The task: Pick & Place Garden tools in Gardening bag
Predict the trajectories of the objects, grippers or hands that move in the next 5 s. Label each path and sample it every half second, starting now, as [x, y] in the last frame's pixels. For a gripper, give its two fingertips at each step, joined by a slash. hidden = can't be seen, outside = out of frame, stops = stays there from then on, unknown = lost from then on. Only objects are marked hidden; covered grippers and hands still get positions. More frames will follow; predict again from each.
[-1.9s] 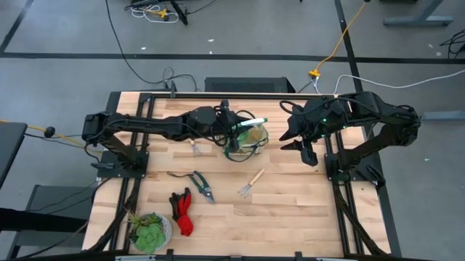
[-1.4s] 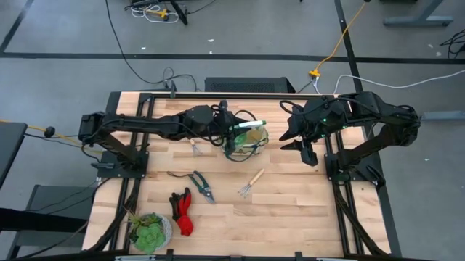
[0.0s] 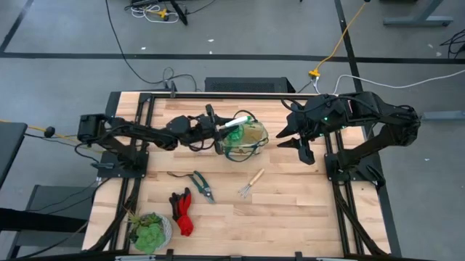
robot's left gripper: [238, 121]/[239, 126] [240, 125]/[241, 130] [239, 125]/[241, 131] [239, 126]/[241, 133] [237, 122]/[241, 133] [233, 122]/[236, 132] [227, 127]/[228, 134] [227, 132]/[228, 139] stops
robot's right gripper: [278, 146]/[277, 138] [278, 145]/[277, 137] [278, 145]/[277, 137] [278, 145]/[277, 137] [278, 145]/[277, 137] [278, 144]/[277, 136] [277, 142]/[277, 133] [274, 151]/[273, 143] [272, 163]/[271, 156] [271, 169]/[270, 162] [270, 171]/[269, 164]

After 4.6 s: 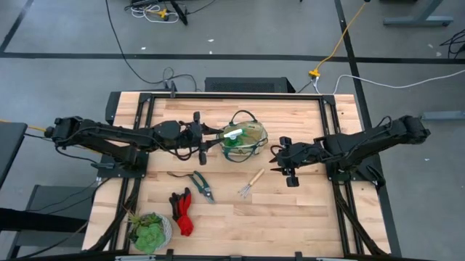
robot's right gripper: [271, 169]/[270, 163] [270, 171]/[269, 163] [268, 170]/[267, 158] [265, 175]/[262, 162] [264, 175]/[260, 163] [264, 177]/[259, 166] [263, 177]/[259, 167] [264, 176]/[259, 166] [265, 178]/[260, 169] stops

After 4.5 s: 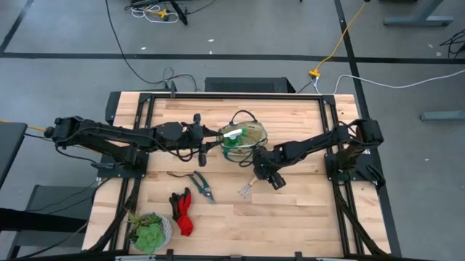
hand fork with wooden handle: [251, 183] [251, 182] [250, 181] [249, 180] [247, 178] [246, 172] [245, 159] [244, 146] [243, 135] stops
robot's left gripper: [223, 134]/[224, 141] [223, 134]/[224, 141] [223, 134]/[224, 141] [223, 134]/[224, 141] [223, 134]/[224, 141] [223, 134]/[224, 141] [223, 134]/[224, 141] [224, 132]/[226, 139] [225, 129]/[226, 136] [225, 130]/[226, 141] [227, 124]/[228, 139]
robot's right gripper: [265, 179]/[259, 169] [264, 177]/[260, 170] [263, 175]/[261, 172] [264, 175]/[262, 172] [262, 175]/[261, 173] [260, 171]/[259, 168] [259, 159]/[259, 157] [254, 146]/[254, 143] [253, 141]/[253, 137] stops

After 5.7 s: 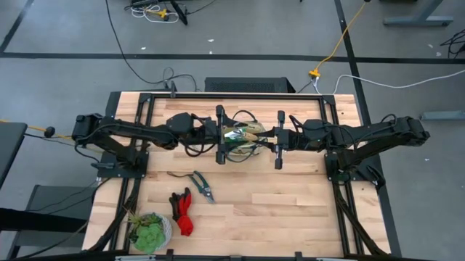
hand fork with wooden handle: [243, 135] [243, 135] [243, 135] [243, 134] [243, 134] [244, 134] [244, 134] [244, 133] [244, 129] [246, 122] [248, 120]
robot's left gripper: [248, 125]/[249, 141] [252, 127]/[252, 143] [252, 131]/[252, 139] [252, 133]/[252, 138] [252, 133]/[252, 138] [252, 133]/[252, 138] [252, 133]/[252, 137] [252, 132]/[252, 137] [253, 128]/[253, 132] [256, 122]/[257, 126] [257, 122]/[258, 126]
robot's right gripper: [253, 140]/[253, 137] [252, 140]/[253, 137] [252, 140]/[253, 137] [252, 140]/[253, 137] [252, 142]/[253, 134] [259, 142]/[261, 125] [277, 135]/[278, 123] [285, 128]/[285, 127] [285, 130]/[285, 130] [281, 134]/[281, 134] [279, 135]/[279, 135]

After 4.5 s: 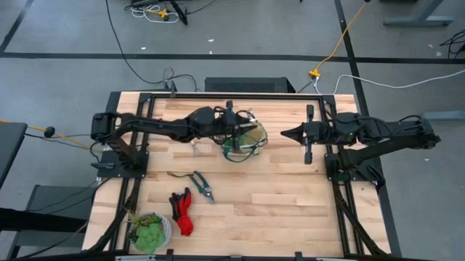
hand fork with wooden handle: [246, 122] [248, 120] [250, 119] stops
robot's left gripper: [256, 122]/[257, 126] [257, 122]/[258, 126] [257, 126]/[258, 130] [257, 126]/[258, 130] [261, 119]/[262, 123] [260, 115]/[260, 119] [255, 107]/[255, 111] [256, 112]/[254, 115] [252, 108]/[249, 109] [250, 110]/[247, 111] [254, 112]/[251, 112]

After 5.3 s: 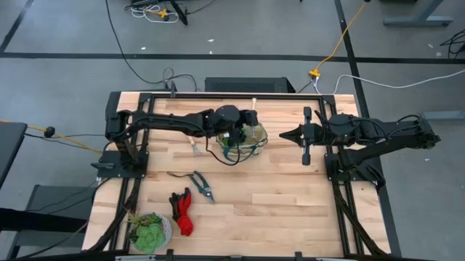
robot's left gripper: [256, 112]/[253, 112] [258, 112]/[255, 112] [258, 108]/[255, 109] [259, 109]/[253, 110] [260, 108]/[254, 110] [263, 102]/[261, 108] [257, 111]/[257, 121] [244, 124]/[243, 131] [234, 128]/[234, 134] [234, 131]/[233, 137] [234, 131]/[233, 138]
robot's right gripper: [279, 136]/[279, 136] [279, 136]/[279, 136] [279, 136]/[279, 136] [279, 136]/[279, 136] [279, 136]/[279, 136] [280, 131]/[280, 131] [280, 128]/[280, 127] [274, 124]/[277, 117] [262, 113]/[268, 101] [256, 105]/[263, 96] [251, 106]/[257, 98]

